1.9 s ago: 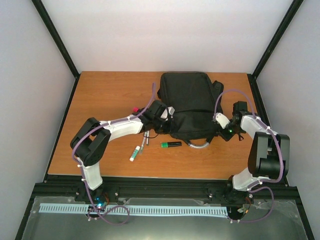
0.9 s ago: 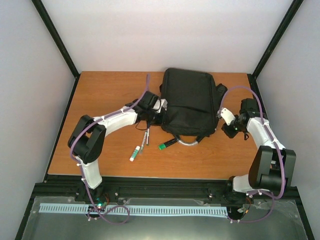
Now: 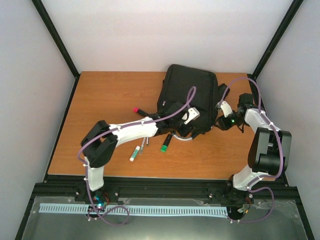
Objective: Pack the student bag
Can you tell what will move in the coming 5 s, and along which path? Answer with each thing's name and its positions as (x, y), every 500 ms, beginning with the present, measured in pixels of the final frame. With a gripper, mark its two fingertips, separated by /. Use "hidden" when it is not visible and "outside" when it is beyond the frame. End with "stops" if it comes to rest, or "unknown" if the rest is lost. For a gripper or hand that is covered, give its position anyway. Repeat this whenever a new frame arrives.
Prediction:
black backpack: (190, 100) (190, 100) (190, 100) (190, 100) (190, 100) (189, 102) (189, 103) (189, 103) (189, 104) (190, 106) (194, 108)
robot's left gripper: (187, 120)/(195, 129) (203, 124)/(208, 135) (204, 123)/(205, 126) (207, 116)/(210, 123) (207, 121)/(207, 122) (208, 119)/(208, 119) (208, 120)/(208, 120) (208, 120)/(208, 120) (207, 123)/(207, 123) (208, 125)/(208, 126) (217, 123)/(217, 123)
robot's right gripper: (214, 125)/(219, 122) (223, 127)/(229, 125) (220, 133)/(227, 131) (220, 133)/(226, 131) (220, 133)/(226, 132) (219, 127)/(225, 125) (213, 127)/(218, 125) (213, 126)/(214, 126) (219, 127)/(219, 127) (220, 122)/(221, 122) (233, 116)/(241, 114)

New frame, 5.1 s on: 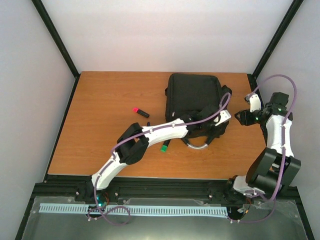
robot's left gripper: (221, 125)/(221, 125) (224, 123)/(235, 139) (185, 113)/(202, 124) (148, 117)/(166, 123) (118, 120)/(139, 122) (141, 134)/(152, 138) (152, 141)/(162, 144) (157, 144)/(167, 149) (160, 145)/(166, 148) (159, 146)/(164, 148) (159, 147)/(163, 150)
robot's right gripper: (236, 116)/(245, 114) (234, 117)/(251, 113) (234, 113)/(252, 107) (199, 118)/(211, 105) (189, 121)/(200, 110) (191, 123)/(202, 113) (192, 122)/(202, 112) (194, 121)/(203, 111) (194, 121)/(203, 111) (194, 121)/(203, 112) (195, 129)/(202, 117)

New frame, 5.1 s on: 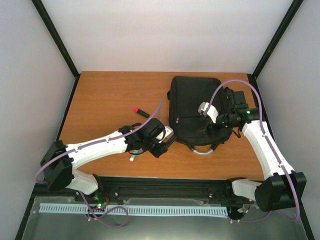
black highlighter with green cap: (169, 143) (178, 153) (182, 157) (182, 158) (187, 154) (200, 142) (212, 127) (216, 127) (214, 125) (213, 122) (213, 119)
robot's left gripper: (163, 147)/(166, 151) (173, 157)/(175, 160) (178, 160)/(179, 161) (178, 161)/(179, 163) (176, 158)/(180, 162) (173, 135)/(182, 139) (170, 132)/(180, 131) (177, 133)/(181, 132) (181, 132)/(181, 132) stops
robot's right gripper: (195, 132)/(201, 119) (189, 152)/(187, 136) (191, 159)/(188, 145) (191, 160)/(189, 151) (192, 156)/(191, 154) (208, 146)/(208, 144) (219, 131)/(220, 131) (219, 132)/(220, 132) (216, 130)/(217, 131) (209, 119)/(209, 120) (206, 117)/(211, 119)

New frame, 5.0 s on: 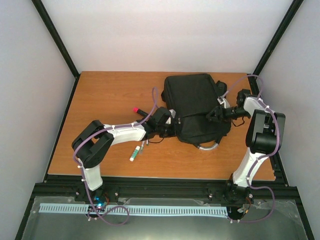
black backpack: (197, 109) (196, 110) (196, 110) (195, 110) (195, 110) (195, 110) (195, 111) (195, 112) (200, 114) (205, 116) (206, 117)
robot's left gripper: (181, 132)/(181, 132) (179, 133)/(179, 133) (179, 133)/(179, 133) (178, 133)/(178, 133) (178, 133)/(178, 133) (178, 133)/(178, 133) (177, 133)/(177, 133) (176, 135)/(176, 135) (175, 135)/(175, 135) (174, 129)/(176, 130) (148, 120)/(166, 125)
robot's right gripper: (207, 117)/(211, 119) (212, 124)/(216, 125) (213, 124)/(213, 124) (211, 116)/(211, 116) (211, 119)/(212, 119) (208, 116)/(209, 116) (217, 116)/(223, 115) (223, 124)/(227, 125) (225, 133)/(225, 133) (226, 143)/(230, 142) (236, 123)/(245, 121)

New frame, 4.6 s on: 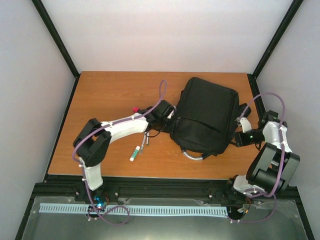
white and green glue stick: (134, 154) (134, 154) (134, 154) (134, 154) (134, 154) (134, 154) (135, 153) (136, 148) (154, 139) (175, 135) (185, 137)
robot's left gripper: (167, 126)/(177, 129) (141, 120)/(160, 126) (119, 129)/(139, 132) (126, 146)/(139, 149) (127, 153)/(136, 156) (129, 156)/(135, 157) (130, 157)/(134, 158) (129, 155)/(133, 156) (154, 138)/(157, 138) (174, 141)/(177, 141) (181, 146)/(184, 147)
robot's right gripper: (229, 142)/(236, 140) (241, 110)/(252, 107) (229, 94)/(243, 90) (194, 125)/(204, 117) (193, 126)/(203, 118) (193, 126)/(203, 119) (193, 127)/(203, 119) (194, 127)/(205, 119) (208, 121)/(218, 112) (208, 127)/(215, 119) (210, 125)/(214, 121)

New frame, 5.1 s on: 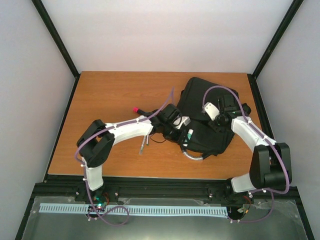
white and green glue stick: (188, 137) (199, 133) (205, 128) (206, 131) (207, 131) (207, 131) (209, 129) hidden hidden hidden hidden
robot's left gripper: (186, 143)/(189, 143) (197, 138)/(200, 138) (203, 132)/(205, 132) (194, 132)/(201, 133) (190, 142)/(190, 142) (200, 140)/(200, 140) (206, 132)/(206, 132) (210, 128)/(210, 128) (189, 128)/(194, 128) (146, 129)/(155, 130) (139, 123)/(148, 121)

